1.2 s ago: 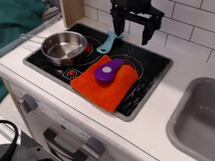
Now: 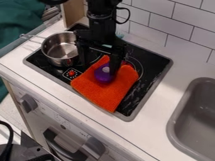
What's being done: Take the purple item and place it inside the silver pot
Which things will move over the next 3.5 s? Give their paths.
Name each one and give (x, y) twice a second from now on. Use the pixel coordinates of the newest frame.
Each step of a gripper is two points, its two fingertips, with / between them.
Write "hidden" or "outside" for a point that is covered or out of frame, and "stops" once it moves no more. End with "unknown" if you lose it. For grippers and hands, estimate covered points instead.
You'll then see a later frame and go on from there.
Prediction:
purple plastic item: (107, 71) (108, 71) (109, 73) (108, 71) (111, 60) (98, 45) (78, 35) (63, 43)
black robot gripper: (85, 67)/(112, 75) (86, 71)/(112, 79) (86, 73)/(113, 82) (95, 72)/(109, 81) (100, 61)/(111, 68) (87, 45)/(97, 50) (65, 36)/(76, 39) (56, 36)/(73, 40)

